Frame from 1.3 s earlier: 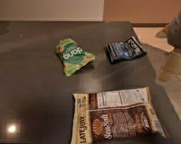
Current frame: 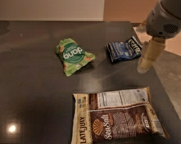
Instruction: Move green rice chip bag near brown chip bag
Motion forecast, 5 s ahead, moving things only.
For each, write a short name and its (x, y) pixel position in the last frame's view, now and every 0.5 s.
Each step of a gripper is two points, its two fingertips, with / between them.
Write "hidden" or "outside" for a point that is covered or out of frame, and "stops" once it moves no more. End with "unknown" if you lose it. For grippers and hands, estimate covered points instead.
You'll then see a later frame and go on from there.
robot gripper: (141, 71)/(137, 30) (127, 66)/(125, 28) (113, 60)/(113, 25) (100, 57)/(102, 25) (88, 55)/(92, 25) (82, 57)/(87, 27) (77, 58)/(82, 29) (72, 59)/(78, 31) (69, 61)/(76, 33) (68, 62)/(76, 36) (68, 63)/(76, 38)

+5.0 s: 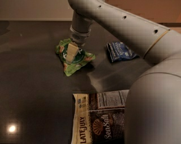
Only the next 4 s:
green rice chip bag: (73, 56) (73, 56) (74, 55) (78, 52) (82, 49) (88, 53) (96, 60) (99, 66) (99, 68)
robot gripper: (68, 63)/(76, 38) (71, 60)/(75, 47) (74, 58)/(76, 51) (79, 55)/(81, 49) (85, 52)/(87, 46) (93, 56)/(94, 50) (101, 62)/(102, 55) (105, 67)/(106, 61) (104, 69)/(105, 62)

